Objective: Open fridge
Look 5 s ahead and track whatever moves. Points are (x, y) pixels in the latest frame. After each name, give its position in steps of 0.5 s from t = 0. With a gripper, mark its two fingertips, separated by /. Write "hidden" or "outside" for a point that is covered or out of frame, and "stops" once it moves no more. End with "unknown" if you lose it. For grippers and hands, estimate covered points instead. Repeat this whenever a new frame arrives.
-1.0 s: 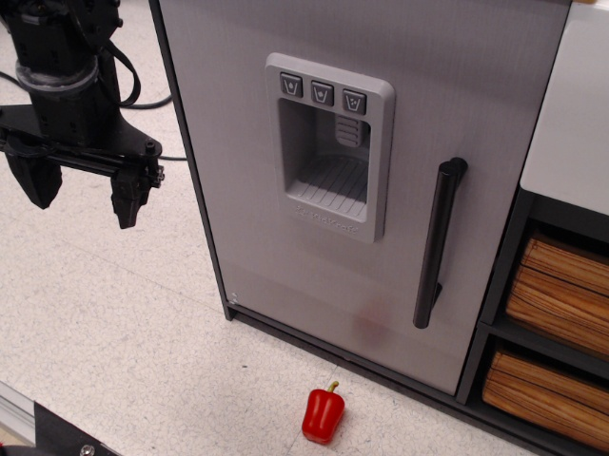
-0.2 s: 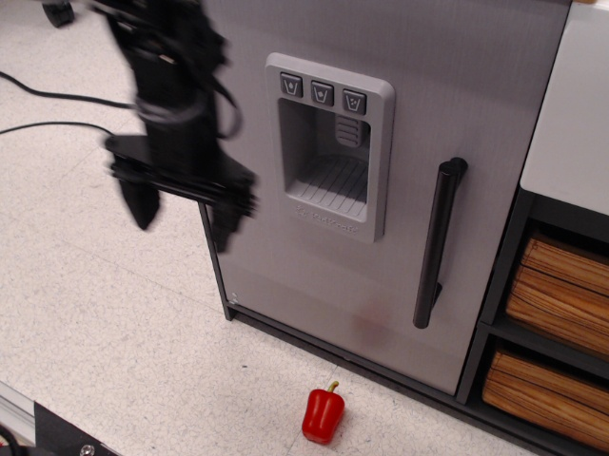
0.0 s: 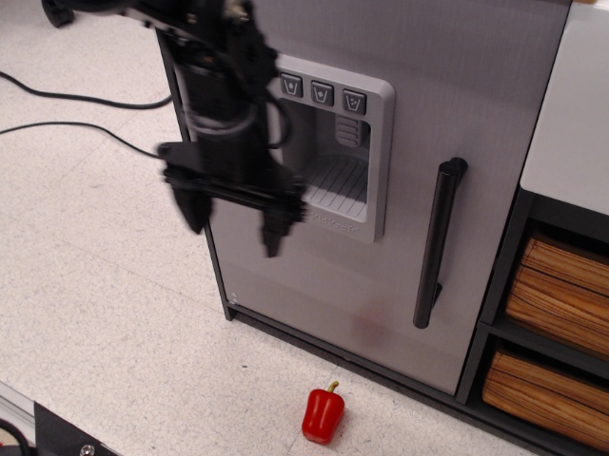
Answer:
gray fridge door: (354, 173) (354, 173) (354, 173) (354, 173) (354, 173) (343, 187) (321, 208) (321, 208) (321, 208) (311, 211) (301, 215)
black robot gripper: (197, 233)/(272, 256) (307, 228)/(383, 250) (388, 223)/(465, 239) (411, 216)/(470, 229) (426, 208)/(458, 216) (393, 240)/(425, 250) (324, 290)/(363, 302) (387, 340)/(456, 386) (483, 342)/(565, 392) (442, 322)/(514, 360) (402, 302)/(462, 327)

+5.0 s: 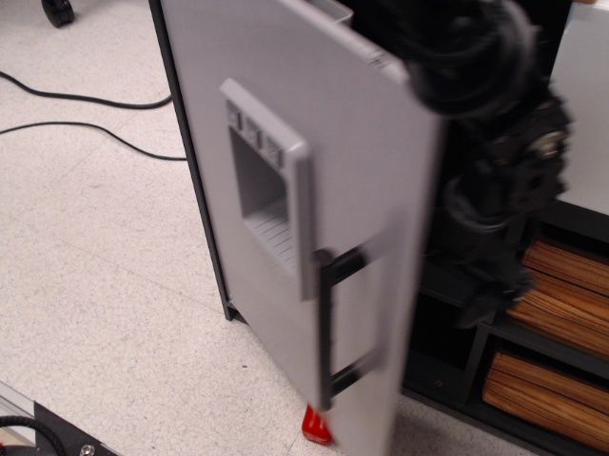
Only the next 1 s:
gray fridge door: (301, 215) (209, 232) (116, 245)
black robot gripper: (402, 302)/(462, 327) (268, 313)/(330, 350) (142, 300)/(204, 344)

